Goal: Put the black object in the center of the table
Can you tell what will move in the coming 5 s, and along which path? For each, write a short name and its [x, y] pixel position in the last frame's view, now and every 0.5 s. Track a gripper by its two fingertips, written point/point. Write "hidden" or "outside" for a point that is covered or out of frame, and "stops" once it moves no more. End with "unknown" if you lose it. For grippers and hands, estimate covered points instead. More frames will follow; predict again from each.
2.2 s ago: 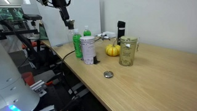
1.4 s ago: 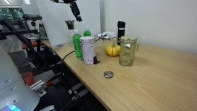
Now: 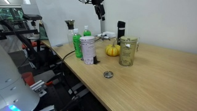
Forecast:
gripper: [104, 20]/[100, 19] [104, 21]/[101, 20] [113, 20]/[109, 19] [121, 22]/[117, 20] [124, 23]/[120, 22] [123, 26]/[119, 24] [124, 28]/[120, 27] stops

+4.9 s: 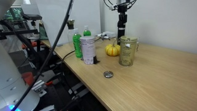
black thermos bottle: [121, 34] [121, 34] [120, 34] [120, 33] [121, 30] [123, 26] [124, 22] [122, 18] [118, 18] [110, 22] [102, 25]
gripper: [124, 28]/[122, 27] [124, 28]/[121, 27] [123, 28]/[121, 27] [123, 27]/[121, 26] [124, 23]/[122, 22] [126, 20]/[124, 19] [127, 16]/[124, 15] [125, 10]/[123, 10] [121, 9]/[119, 9] [114, 11]/[112, 12] [105, 18]/[104, 18]

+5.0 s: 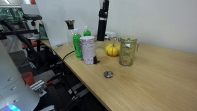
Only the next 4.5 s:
black thermos bottle: [102, 25] [98, 31] [96, 35] [97, 36] stops
gripper: [105, 18]/[104, 18] [100, 26]/[99, 25] [100, 30]/[99, 28] [102, 31]/[101, 29] [102, 30]/[100, 28] [102, 28]/[100, 26] [104, 24]/[102, 22] [107, 19]/[104, 17] [108, 15]/[105, 13] unknown

